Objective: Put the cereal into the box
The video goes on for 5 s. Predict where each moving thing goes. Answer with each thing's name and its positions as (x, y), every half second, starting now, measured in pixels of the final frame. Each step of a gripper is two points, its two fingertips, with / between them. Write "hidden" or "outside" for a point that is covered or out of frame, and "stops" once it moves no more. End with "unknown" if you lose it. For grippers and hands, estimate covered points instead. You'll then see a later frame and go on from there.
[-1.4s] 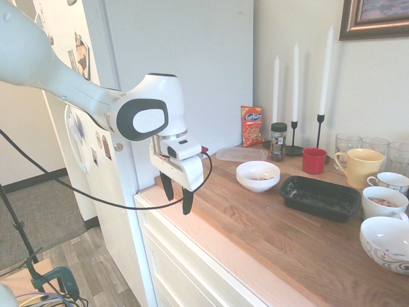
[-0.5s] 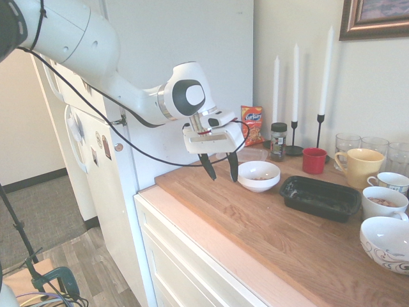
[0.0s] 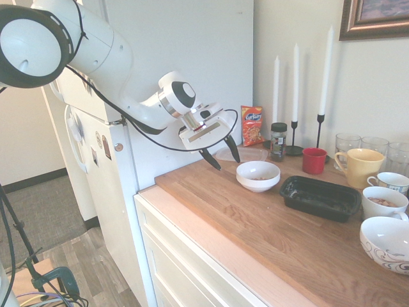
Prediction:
plain white bowl: (258, 176) (259, 176) (259, 176) (262, 177) (266, 178) (270, 180) (275, 165) (277, 161) (284, 148) (300, 156) (310, 165)
ring-shaped cereal: (259, 180) (260, 180) (261, 180) (263, 181) (267, 183) (270, 185) (275, 171) (276, 166) (282, 154) (296, 162) (305, 171)
black plastic box: (320, 198) (320, 198) (320, 198) (323, 200) (327, 204) (331, 207) (332, 201) (328, 207) stops
wide white mug with food: (384, 204) (384, 204) (384, 204) (387, 205) (391, 206) (395, 207) stops
robot gripper: (220, 169)/(239, 162) (230, 177)/(248, 169) (241, 184)/(256, 176) (247, 188)/(259, 180) (251, 189)/(259, 184) (254, 189)/(259, 187) (259, 174)/(264, 172) (260, 169)/(265, 167) (266, 152)/(270, 151) (279, 155)/(283, 155) (289, 157)/(292, 159)

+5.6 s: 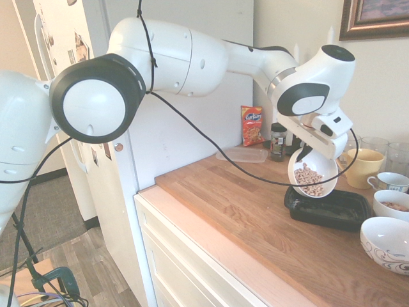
plain white bowl: (313, 171) (309, 168) (308, 172) (308, 173) (310, 170) (306, 166) (292, 155) (277, 145) (267, 162) (249, 172) (242, 177)
ring-shaped cereal: (309, 180) (308, 181) (309, 189) (312, 198) (314, 205) (316, 208) stops
robot gripper: (295, 159)/(298, 161) (296, 151)/(299, 154) (298, 154)/(301, 157) (301, 154)/(304, 157) (305, 151)/(309, 155) (303, 149)/(306, 153) (281, 145)/(284, 147) (258, 140)/(262, 141) (248, 165)/(253, 164) (232, 176)/(236, 175) (224, 181)/(231, 179)

